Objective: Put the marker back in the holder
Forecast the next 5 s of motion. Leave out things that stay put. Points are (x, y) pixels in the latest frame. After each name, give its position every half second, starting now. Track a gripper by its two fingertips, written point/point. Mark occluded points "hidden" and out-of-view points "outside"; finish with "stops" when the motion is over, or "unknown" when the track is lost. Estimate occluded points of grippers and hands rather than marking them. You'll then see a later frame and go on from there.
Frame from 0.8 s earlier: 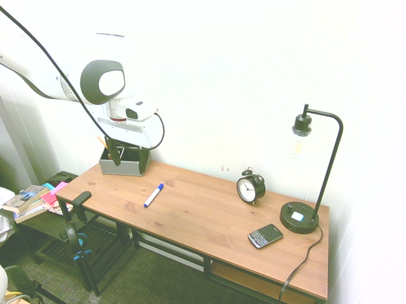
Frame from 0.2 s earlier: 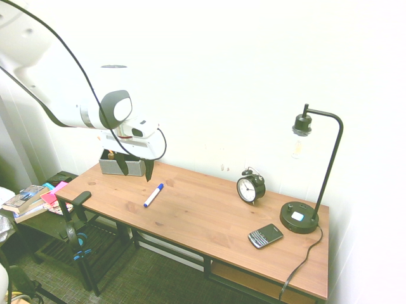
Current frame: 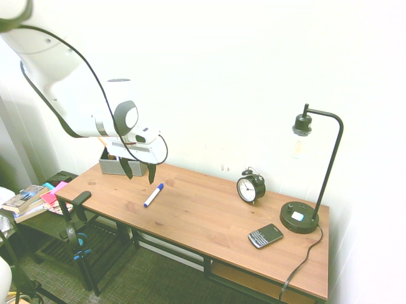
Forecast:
white marker with blue cap: (154, 195) (154, 195) (153, 195) (150, 195) (142, 187) (130, 173) (118, 159) (122, 151) (126, 149) (131, 148) (133, 150)
gripper: (151, 181)/(132, 176) (157, 184)/(140, 181) (162, 186)/(145, 183) (161, 186)/(150, 183) (156, 185)/(153, 184) (145, 167)/(144, 166) (124, 146)/(123, 146) (131, 136)/(129, 136) (133, 135)/(132, 135) (137, 133)/(136, 133) (140, 134)/(139, 133)

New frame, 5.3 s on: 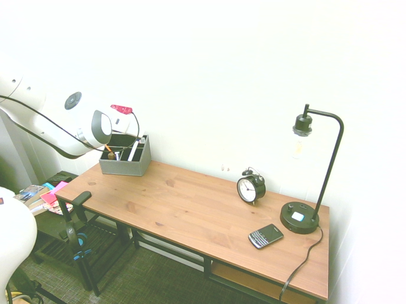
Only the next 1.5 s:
gripper: (139, 136)/(138, 136) (138, 138)/(137, 138) (135, 131)/(127, 129) (159, 152)/(141, 150)

